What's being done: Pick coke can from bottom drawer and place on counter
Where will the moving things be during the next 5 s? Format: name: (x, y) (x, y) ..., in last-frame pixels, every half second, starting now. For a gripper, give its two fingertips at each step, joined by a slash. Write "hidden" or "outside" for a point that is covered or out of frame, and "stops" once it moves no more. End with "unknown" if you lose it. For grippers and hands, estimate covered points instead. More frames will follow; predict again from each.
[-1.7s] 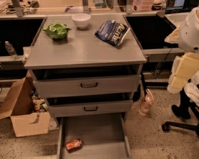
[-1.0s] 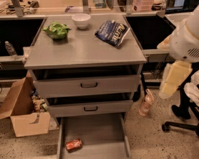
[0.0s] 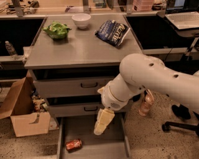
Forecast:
robot gripper: (97, 133)/(98, 91) (92, 140)/(93, 101) (88, 146)/(88, 110) (82, 150)/(83, 117) (75, 149)/(79, 117) (74, 151)/(79, 121) (76, 152)/(81, 123) (81, 153)/(86, 127) (81, 153)/(85, 129) (79, 152)/(83, 130) (77, 150)/(81, 131)

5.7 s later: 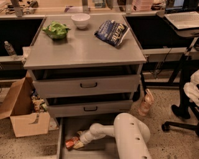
red coke can: (72, 142) (71, 143) (72, 141) (74, 139) (74, 137) (72, 136) (67, 138) (60, 138) (43, 124) (28, 107) (24, 93)
robot gripper: (74, 148)/(77, 132) (73, 148)/(75, 135) (74, 146)/(76, 134) (77, 145)/(77, 132) (77, 143)/(77, 130) (76, 142)/(74, 128) (72, 143)/(69, 128) (66, 143)/(61, 126) (52, 128)/(44, 111) (40, 111)/(30, 92) (35, 98)/(27, 77)

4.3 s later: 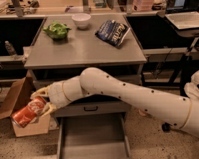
red coke can: (30, 112) (25, 97) (21, 83) (19, 65) (24, 40) (32, 26) (50, 33) (67, 40) (77, 43) (83, 43) (86, 42)
robot gripper: (41, 116)/(31, 97) (37, 102)/(28, 82) (32, 89)/(25, 68) (31, 72)/(24, 50) (35, 49)/(30, 26) (43, 35)/(40, 13) (58, 41)/(58, 21) (73, 48)/(75, 31) (81, 50)/(84, 36) (86, 50)/(88, 37) (88, 49)/(90, 38)

